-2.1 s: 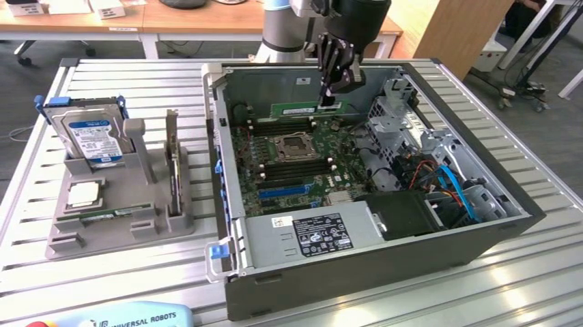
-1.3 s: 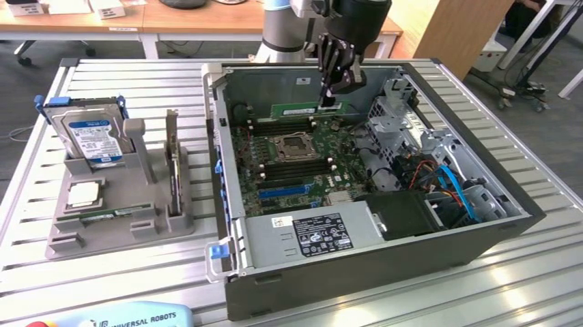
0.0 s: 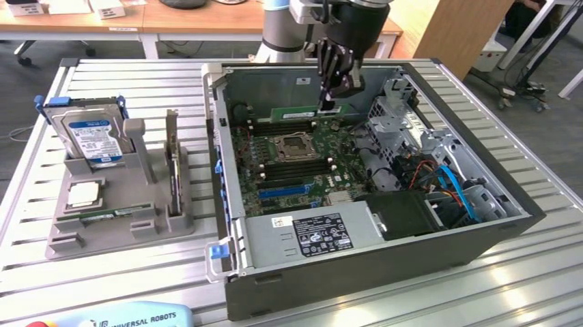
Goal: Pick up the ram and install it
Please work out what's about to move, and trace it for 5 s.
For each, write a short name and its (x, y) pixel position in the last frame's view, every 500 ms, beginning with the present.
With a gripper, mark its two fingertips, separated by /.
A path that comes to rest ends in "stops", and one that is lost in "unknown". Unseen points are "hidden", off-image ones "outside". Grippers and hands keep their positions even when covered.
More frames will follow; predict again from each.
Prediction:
green RAM stick: (308, 114) (307, 116) (306, 119) (306, 122) (305, 124) (304, 126) (304, 128) (304, 130) (303, 131) stops
gripper: (324, 107)/(324, 107) (323, 109)/(324, 110) (323, 112)/(323, 113) (322, 115)/(322, 116) (321, 118)/(321, 119) (321, 120)/(321, 121) (320, 122)/(320, 123) (319, 124)/(320, 125) (319, 126)/(319, 127) stops

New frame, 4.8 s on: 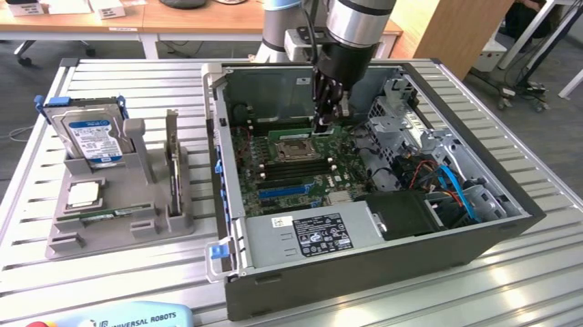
green RAM stick: (302, 134) (302, 137) (301, 139) (300, 142) (300, 145) (300, 147) (299, 149) stops
gripper: (318, 129)/(318, 130) (317, 131)/(318, 132) (317, 134)/(317, 135) (316, 137)/(316, 138) (315, 140)/(316, 140) (315, 142)/(315, 143) (314, 144)/(314, 145) stops

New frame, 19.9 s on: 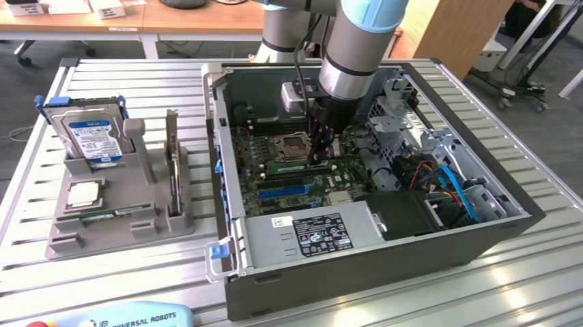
gripper: (313, 162)/(313, 163) (313, 163)/(313, 163) (313, 163)/(313, 163) (313, 163)/(313, 164) (313, 164)/(313, 165) (312, 165)/(313, 166) (312, 165)/(313, 166) (312, 164)/(313, 167) (311, 162)/(314, 168) (315, 149)/(317, 155) (316, 145)/(318, 151)

